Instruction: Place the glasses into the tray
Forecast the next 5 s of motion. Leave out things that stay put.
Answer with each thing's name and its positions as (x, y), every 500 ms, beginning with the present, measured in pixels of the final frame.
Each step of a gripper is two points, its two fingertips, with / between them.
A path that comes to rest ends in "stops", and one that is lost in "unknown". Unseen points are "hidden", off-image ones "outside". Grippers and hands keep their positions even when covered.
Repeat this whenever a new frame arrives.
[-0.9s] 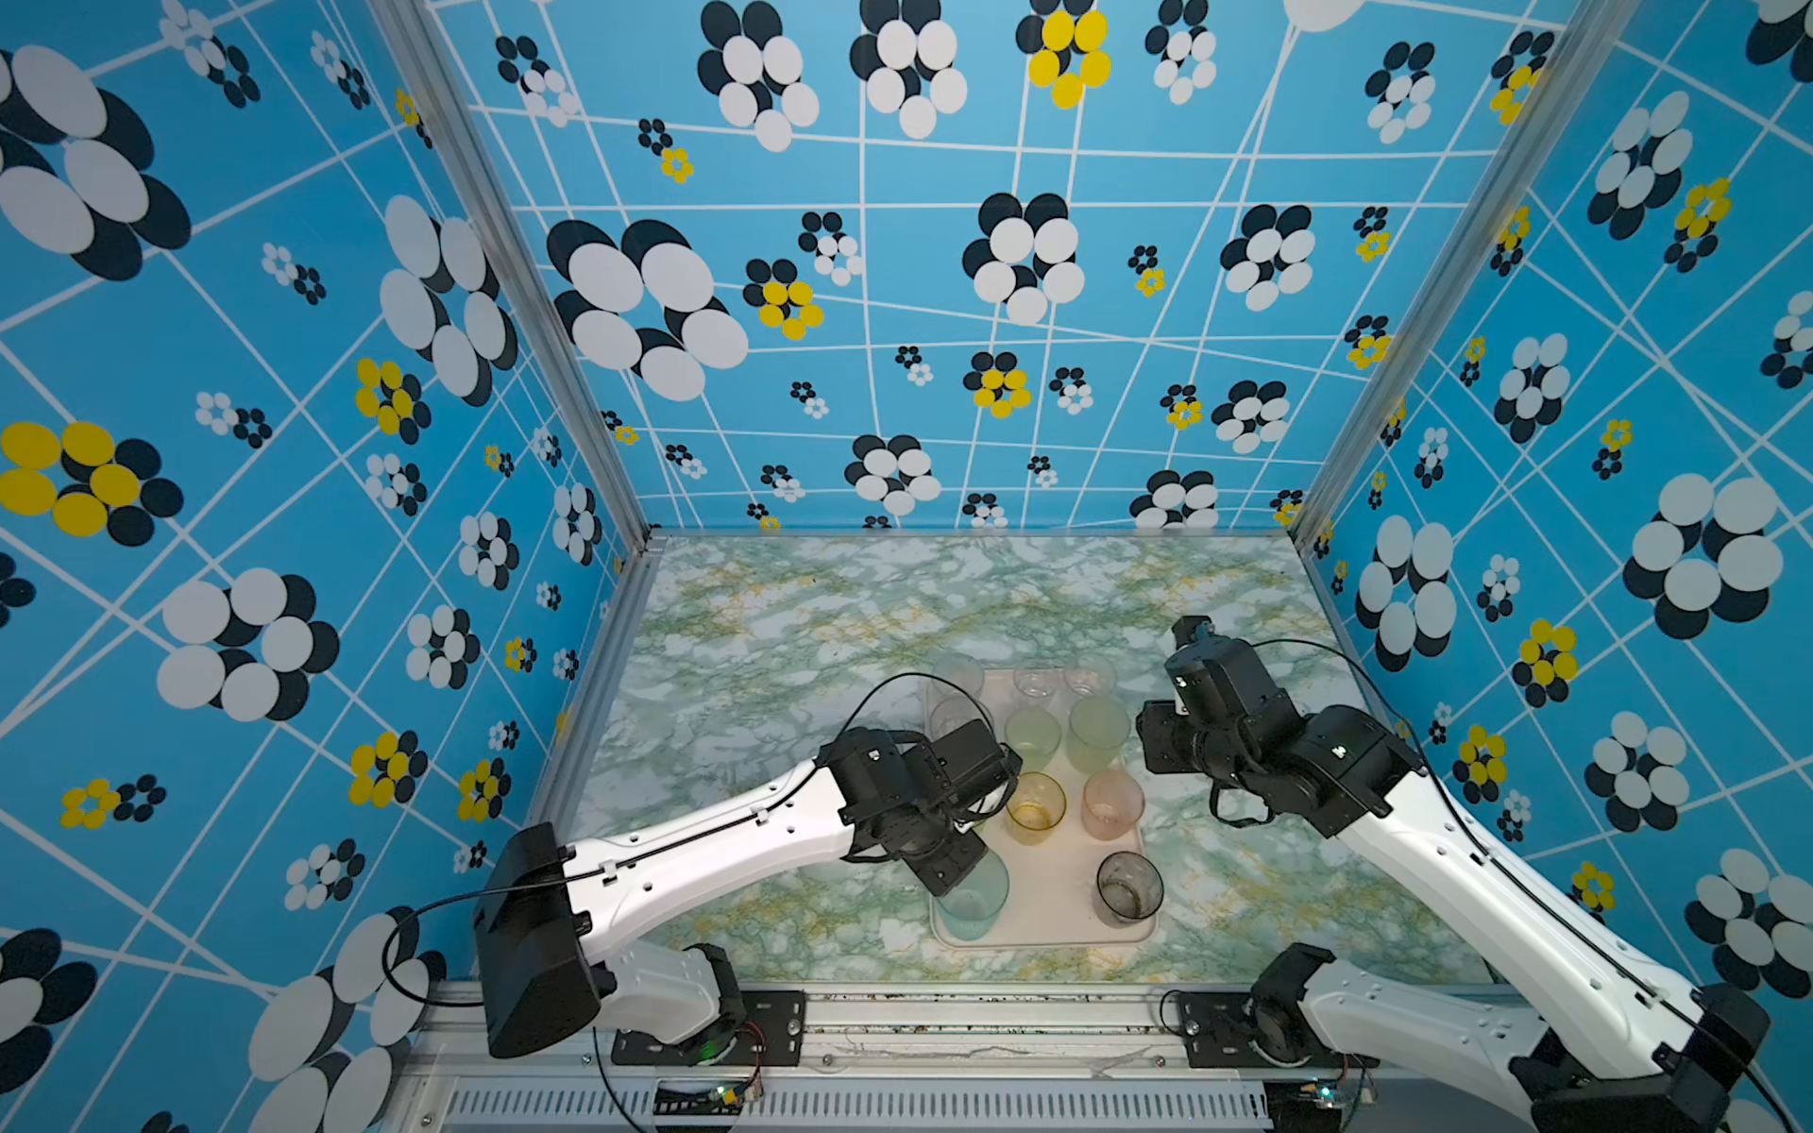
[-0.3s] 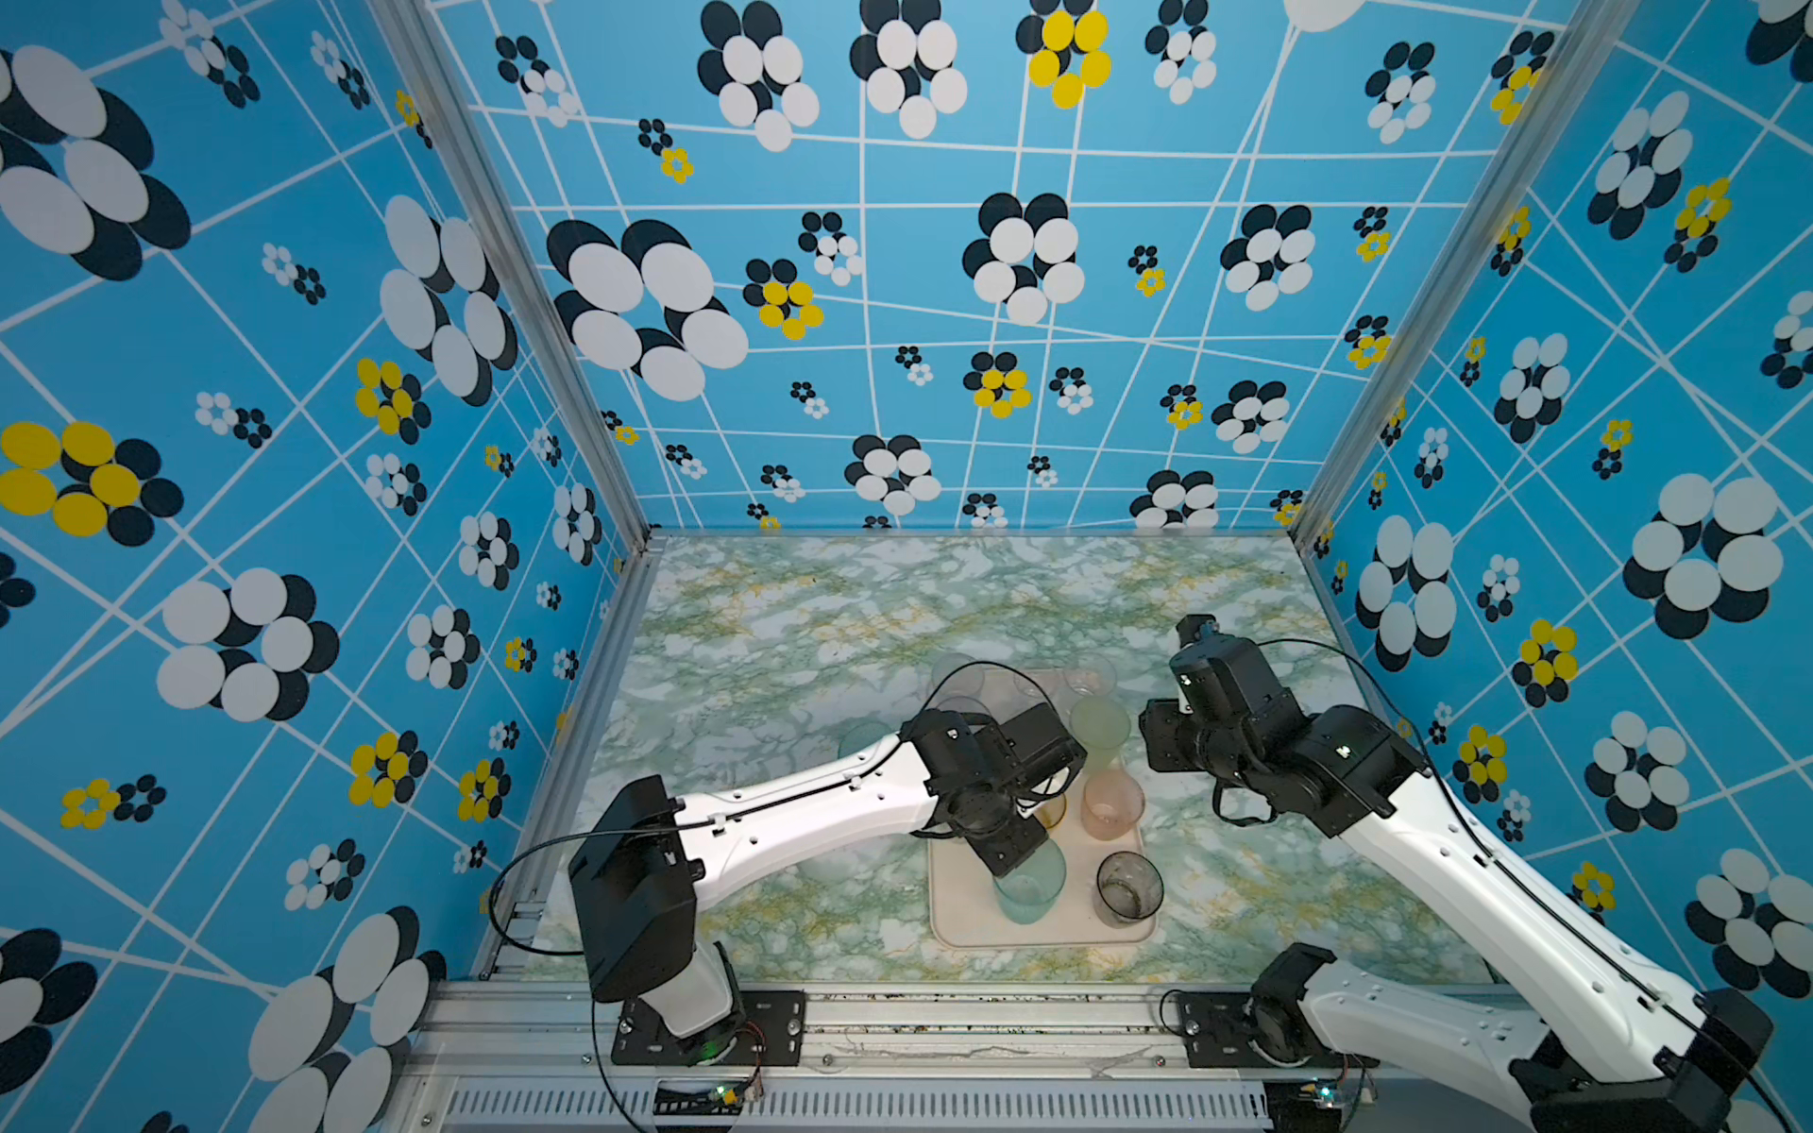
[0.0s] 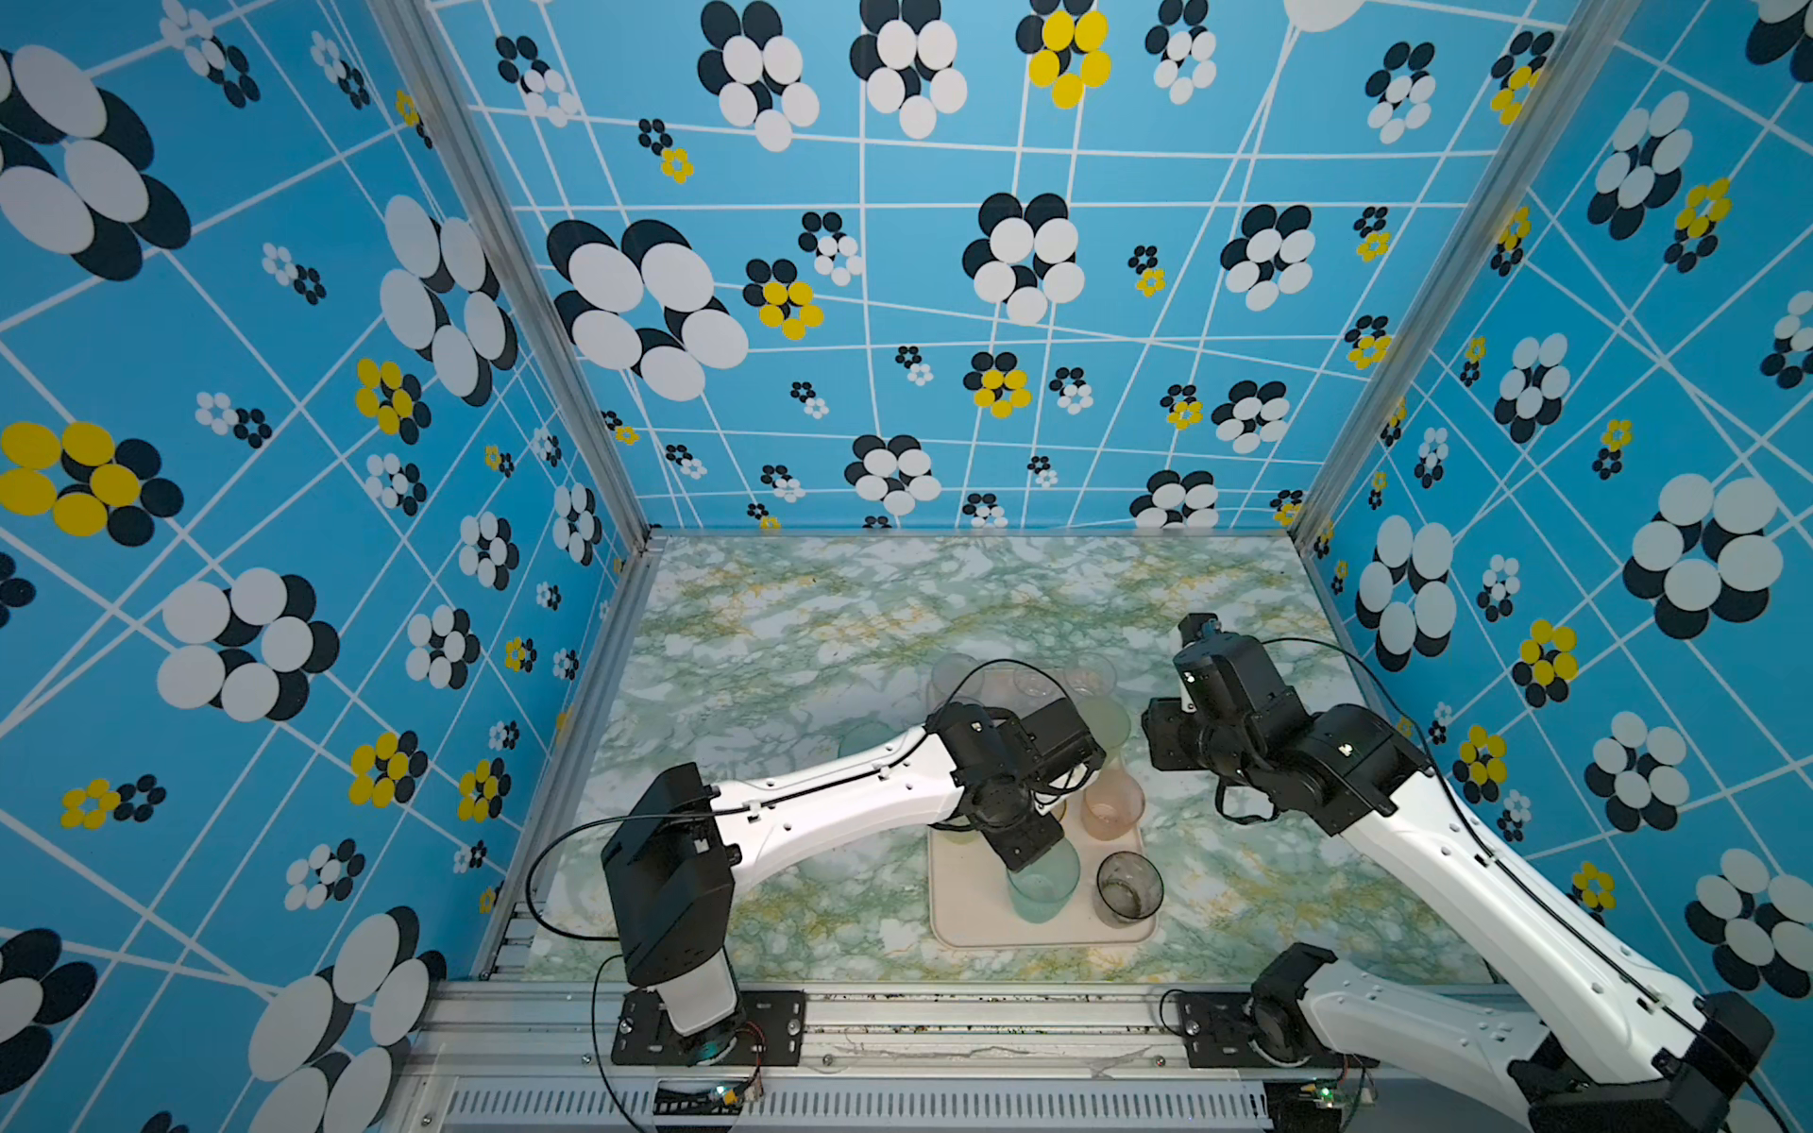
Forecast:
teal glass: (873, 762) (873, 762) (873, 762) (873, 762) (873, 762) (873, 762) (871, 762) (887, 788) (929, 852) (960, 885) (966, 881)
robot's left gripper: (1025, 839)/(1026, 841) (1025, 839)/(1032, 849) (996, 772)/(1011, 790) (801, 738)/(819, 742) (820, 730)/(839, 734) (831, 737)/(847, 740) (840, 745)/(845, 746) (857, 739)/(860, 740) (904, 825)/(907, 827) (943, 847)/(945, 850) (945, 851)/(947, 853)

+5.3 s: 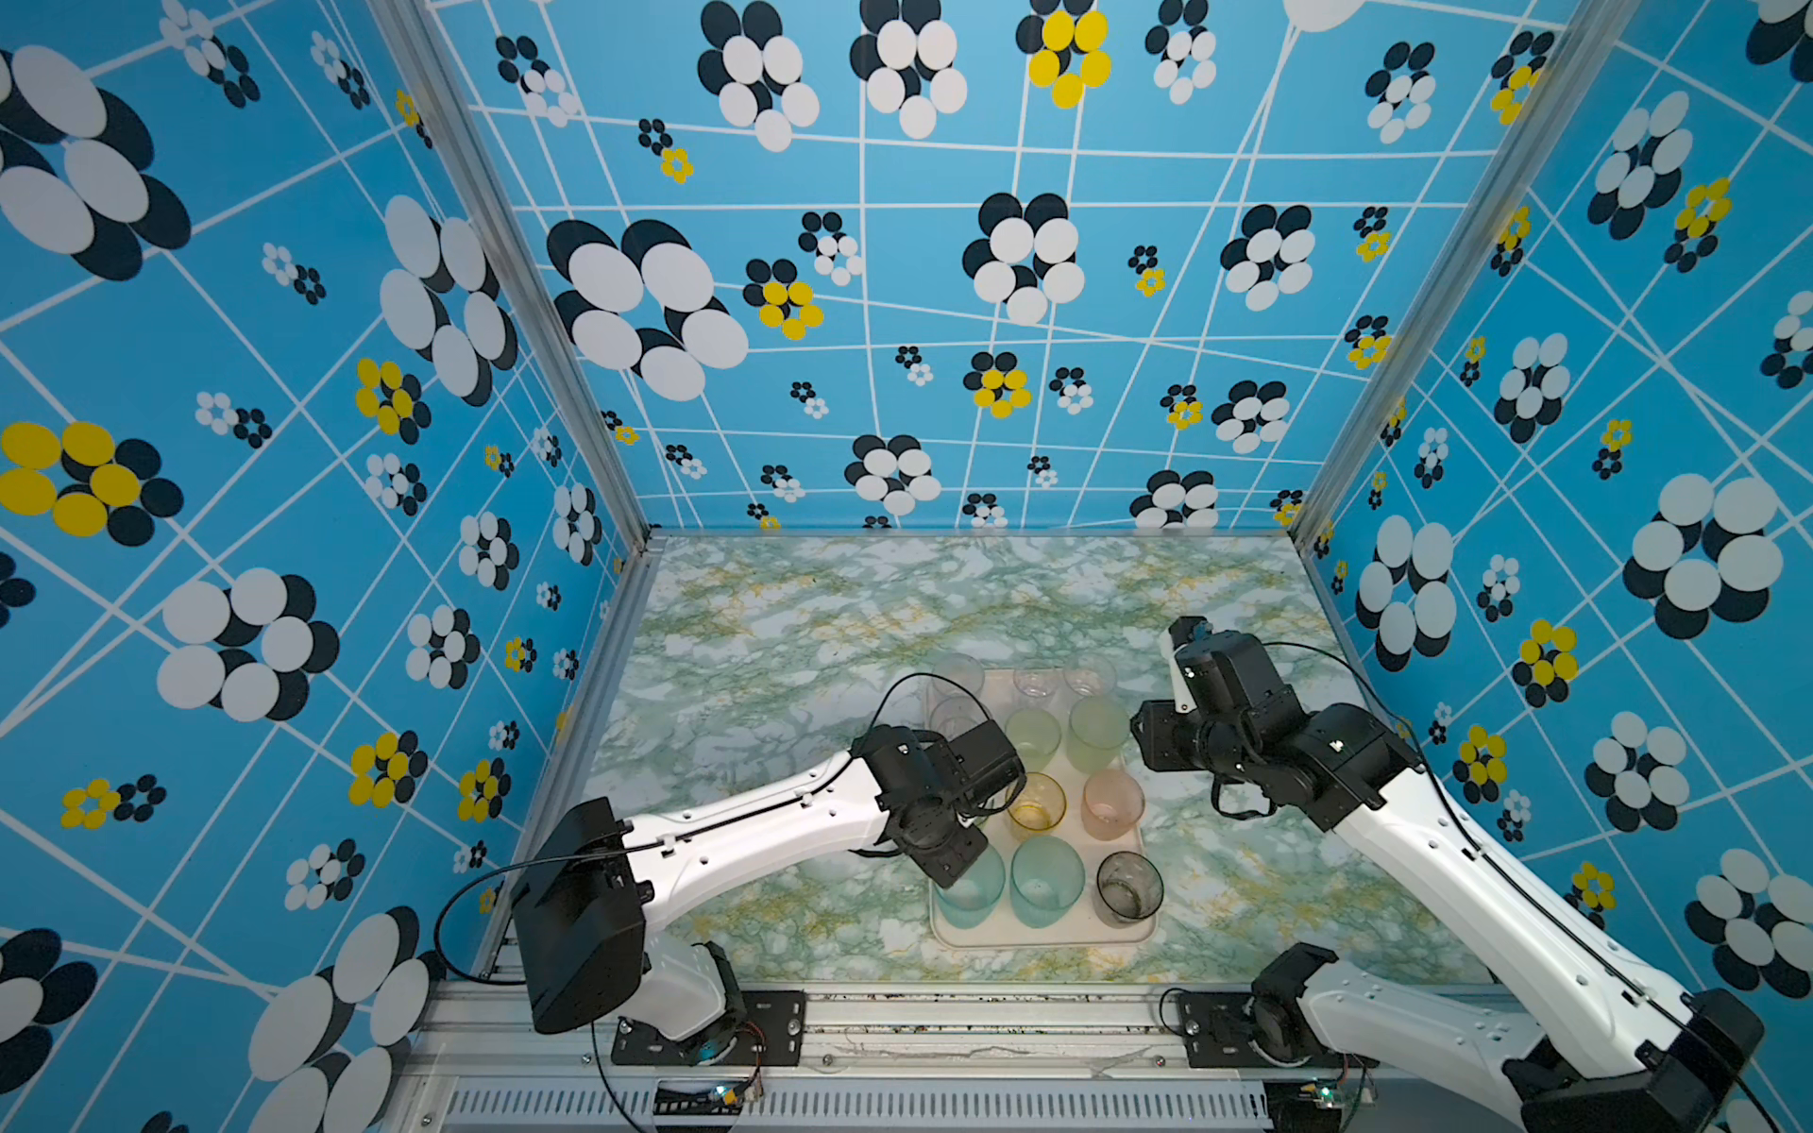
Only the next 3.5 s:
robot's left gripper: (939, 844)/(950, 856) (927, 816)/(943, 831) (810, 694)/(843, 701) (714, 692)/(786, 686) (712, 702)/(780, 696) (731, 687)/(797, 688) stops
robot's right gripper: (1133, 725)/(1166, 724) (1133, 725)/(1167, 724) (1169, 717)/(1214, 720) (1189, 720)/(1234, 730) (1185, 712)/(1229, 722) (1215, 714)/(1262, 723) (1204, 698)/(1249, 707) (1200, 682)/(1270, 697)

